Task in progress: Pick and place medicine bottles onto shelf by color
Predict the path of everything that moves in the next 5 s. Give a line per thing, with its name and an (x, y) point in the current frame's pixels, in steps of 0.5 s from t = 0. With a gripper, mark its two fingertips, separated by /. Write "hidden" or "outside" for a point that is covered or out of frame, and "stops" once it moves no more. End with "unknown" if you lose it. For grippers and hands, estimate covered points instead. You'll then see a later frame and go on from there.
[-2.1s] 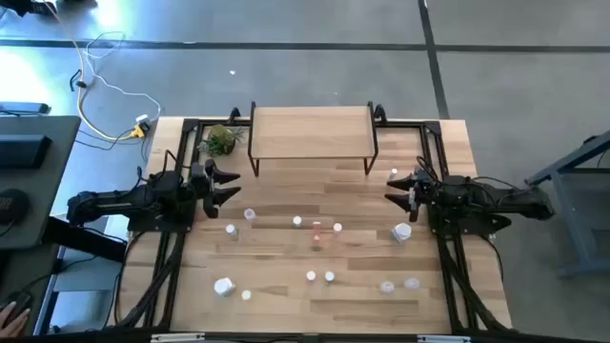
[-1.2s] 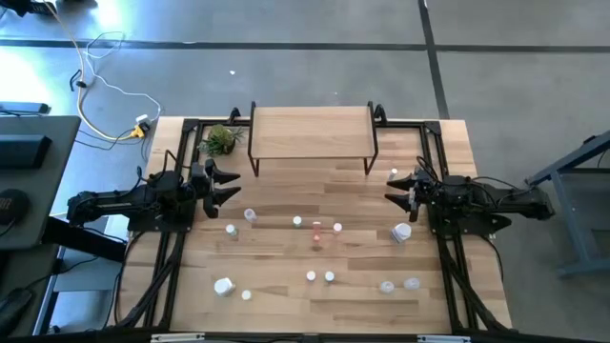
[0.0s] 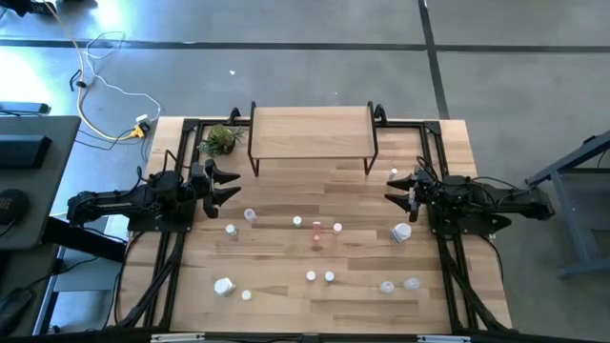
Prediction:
robot's left gripper: (241, 178)/(241, 189) (241, 178)/(241, 188) (241, 177)/(241, 184) (243, 180)/(244, 189) (240, 172)/(239, 181) (240, 173)/(243, 185) (245, 186)/(248, 200) (245, 200)/(248, 214) (246, 204)/(249, 219) (248, 206)/(251, 220) (249, 210)/(250, 217)

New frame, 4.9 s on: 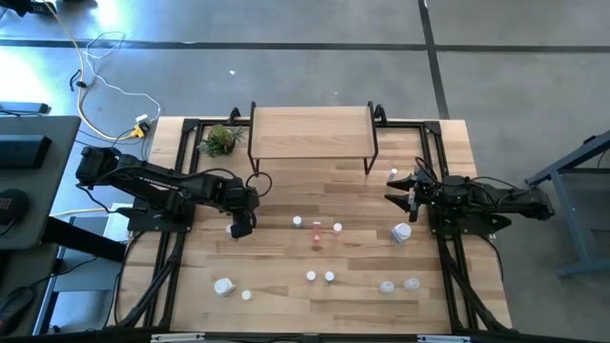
small white bottle: (250, 215) (253, 211) (265, 186) (260, 140) (256, 103) hidden hidden hidden hidden hidden hidden
robot's left gripper: (249, 209)/(250, 217) (254, 209)/(256, 217) (266, 175)/(268, 183) (256, 113)/(261, 120) (256, 101)/(262, 107) (264, 110)/(270, 115) (261, 115)/(266, 120) (261, 118)/(267, 122) (261, 123)/(267, 127) (263, 128)/(268, 133) (261, 127)/(270, 134)

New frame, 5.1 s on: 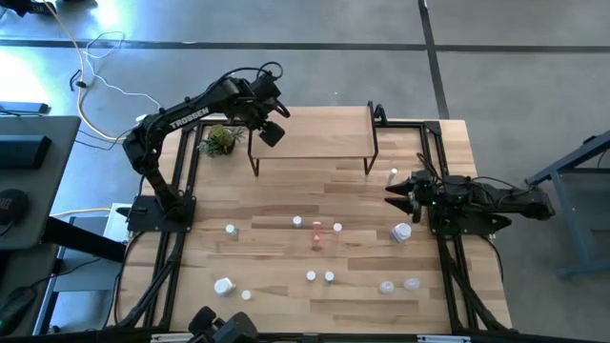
robot's left gripper: (261, 126)/(270, 135) (263, 120)/(274, 130) (270, 111)/(279, 123) (273, 126)/(281, 139) (289, 157)/(296, 169) (290, 176)/(295, 190) stops
robot's right gripper: (384, 198)/(385, 189) (385, 191)/(386, 183) (392, 177)/(391, 169) (397, 173)/(401, 164) (381, 195)/(383, 184) (360, 204)/(361, 191) (347, 223)/(347, 210) (337, 234)/(337, 220) (335, 235)/(336, 221) (335, 232)/(336, 225) (327, 230)/(328, 225)

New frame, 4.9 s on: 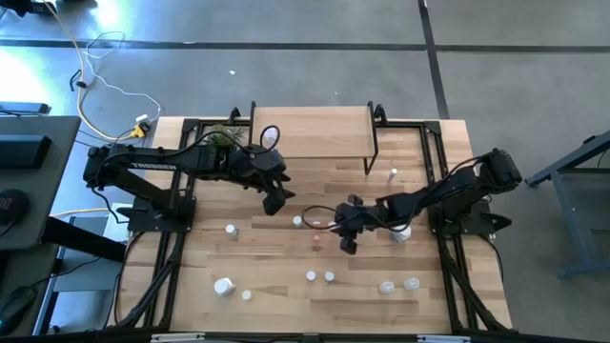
pink bottle with white cap: (334, 229) (320, 211) (315, 160) (331, 108) (340, 104) (330, 113) stops
robot's left gripper: (290, 180)/(295, 194) (284, 163)/(289, 177) (278, 146)/(285, 158) (277, 143)/(285, 156) (277, 143)/(285, 155) (277, 142)/(285, 155) (277, 142)/(285, 155) (277, 142)/(285, 155) (276, 144)/(284, 157) (273, 149)/(280, 162) (268, 160)/(274, 173)
robot's right gripper: (330, 230)/(331, 225) (315, 212)/(316, 207) (309, 155)/(311, 150) (329, 105)/(332, 101) (335, 104)/(339, 101) (326, 114)/(328, 110) (328, 119)/(330, 115) (329, 119)/(331, 114) (328, 120)/(332, 111) (330, 119)/(334, 110) (335, 116)/(339, 107)

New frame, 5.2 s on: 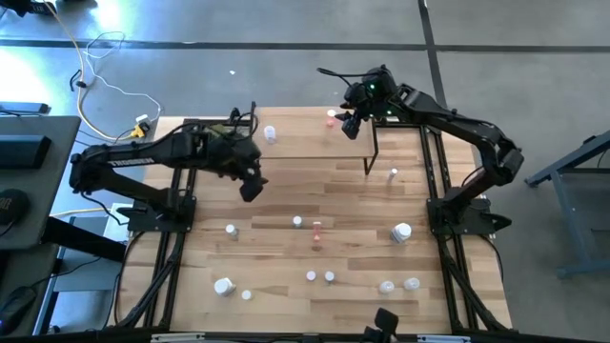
large white square bottle: (224, 287) (224, 287) (224, 287) (224, 287) (224, 287) (224, 287) (224, 287) (224, 287) (224, 287) (230, 245) (236, 203)
robot's left gripper: (259, 169)/(266, 183) (239, 201)/(245, 214) (223, 233)/(226, 249) (207, 253)/(208, 271) (210, 263)/(211, 285) (217, 274)/(220, 295) (220, 276)/(224, 297) (221, 277)/(225, 293) (221, 280)/(223, 292) (226, 259)/(228, 270) (234, 203)/(237, 214)
robot's right gripper: (336, 116)/(340, 108) (336, 116)/(341, 107) (333, 120)/(338, 112) (329, 136)/(333, 127) (328, 154)/(332, 144) (326, 163)/(330, 153) (327, 161)/(330, 151) (328, 163)/(332, 153) (329, 166)/(333, 156) (329, 166)/(333, 156) (328, 159)/(332, 149)

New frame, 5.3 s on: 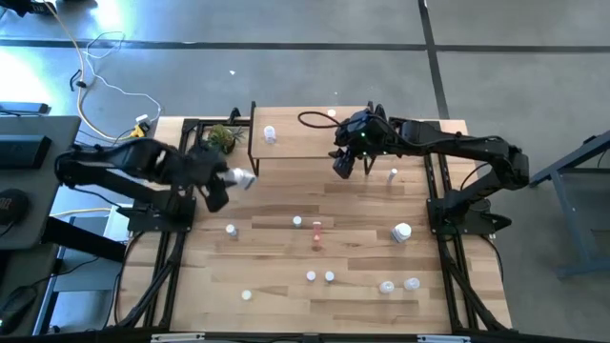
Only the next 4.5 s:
large white square bottle: (240, 178) (235, 123) (248, 95) (261, 95) (262, 108) (263, 117) (262, 117) hidden hidden hidden
robot's left gripper: (232, 170)/(236, 180) (225, 115)/(231, 126) (240, 89)/(245, 100) (257, 89)/(258, 100) (261, 105)/(262, 115) (260, 112)/(261, 121) (260, 110)/(262, 122) (262, 107)/(264, 121) (267, 96)/(270, 110) (272, 111)/(274, 125)
robot's right gripper: (329, 152)/(335, 143) (334, 139)/(340, 131) (335, 137)/(341, 129) (335, 137)/(341, 129) (335, 138)/(341, 129) (336, 138)/(341, 130) (336, 139)/(342, 130) (338, 135)/(344, 127) stops

